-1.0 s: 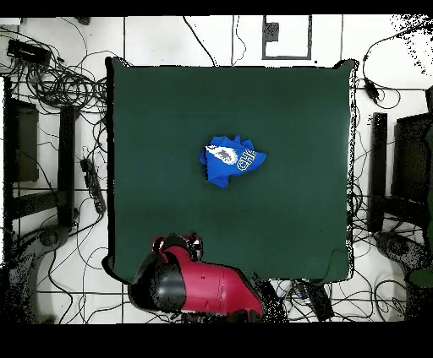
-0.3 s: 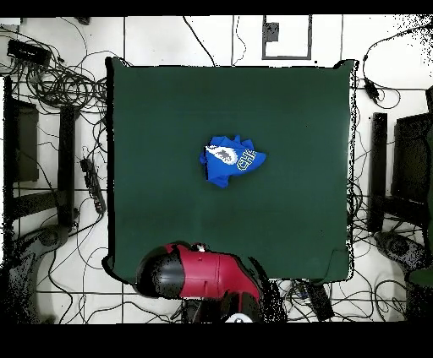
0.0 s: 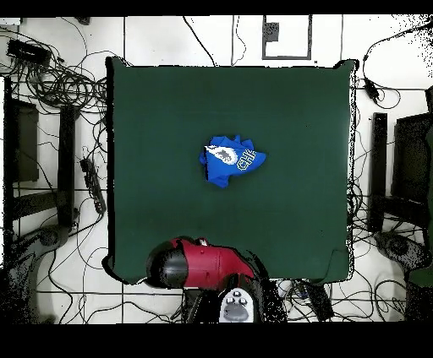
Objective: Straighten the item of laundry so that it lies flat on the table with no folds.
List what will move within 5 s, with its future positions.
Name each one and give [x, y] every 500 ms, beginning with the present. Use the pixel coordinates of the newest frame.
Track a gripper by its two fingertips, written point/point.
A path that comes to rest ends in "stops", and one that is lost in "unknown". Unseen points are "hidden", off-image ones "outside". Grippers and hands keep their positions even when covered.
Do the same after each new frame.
gripper: [192, 244]/[205, 242] [195, 236]/[207, 233] [196, 231]/[208, 229] [199, 206]/[211, 204] [199, 181]/[212, 179] [202, 186]/[215, 183] [210, 175]/[222, 172] [216, 167]/[228, 164] [217, 157]/[230, 154] [227, 154]/[241, 151] [225, 158]/[238, 155]

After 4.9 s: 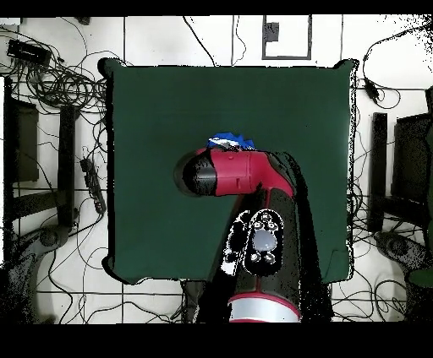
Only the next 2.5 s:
gripper: [227, 156]/[241, 153] [215, 166]/[228, 163] [203, 171]/[217, 168] [207, 168]/[220, 166] [207, 168]/[220, 165] [203, 167]/[214, 164]

